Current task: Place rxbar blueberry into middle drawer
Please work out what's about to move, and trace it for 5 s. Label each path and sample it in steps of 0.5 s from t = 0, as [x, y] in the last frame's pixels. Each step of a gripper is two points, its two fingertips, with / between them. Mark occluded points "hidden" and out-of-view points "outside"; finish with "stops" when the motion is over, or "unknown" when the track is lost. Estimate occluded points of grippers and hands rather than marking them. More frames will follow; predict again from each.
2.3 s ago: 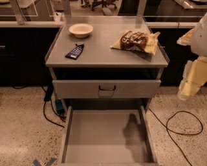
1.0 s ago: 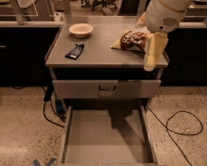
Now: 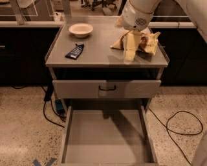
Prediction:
robot gripper: [128, 63]/[115, 26] [121, 56]/[108, 20] [112, 50]/[95, 15] [97, 50]/[78, 19] [83, 52]/[64, 21] [81, 54]/[62, 24] [78, 59]/[60, 31] [74, 60]/[57, 31] [71, 60]/[55, 30] [71, 57]/[58, 27] [71, 54]/[60, 23]

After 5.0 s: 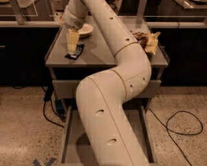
robot gripper: [71, 54]/[60, 23] [69, 57]/[59, 29] [66, 58]/[59, 30] [65, 59]/[60, 31] [65, 60]/[61, 32] [66, 58]/[65, 31] [67, 57]/[66, 31] [67, 59]/[69, 33] [68, 61]/[72, 35] [68, 62]/[74, 36] [68, 62]/[74, 37]

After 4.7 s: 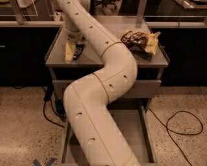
blue rxbar snack bar: [75, 52] [75, 52] [76, 53] [77, 54] [78, 54] [79, 53] [83, 51] [80, 47] [73, 53] stops
robot gripper: [68, 62]/[74, 36] [68, 62]/[74, 37] [68, 61]/[74, 43] [69, 60]/[74, 49] [69, 60]/[73, 54] [69, 58]/[73, 54] [72, 54]/[74, 53] [73, 39]/[75, 38] [73, 31]/[75, 30] [73, 27]/[75, 26] [74, 15]/[77, 14]

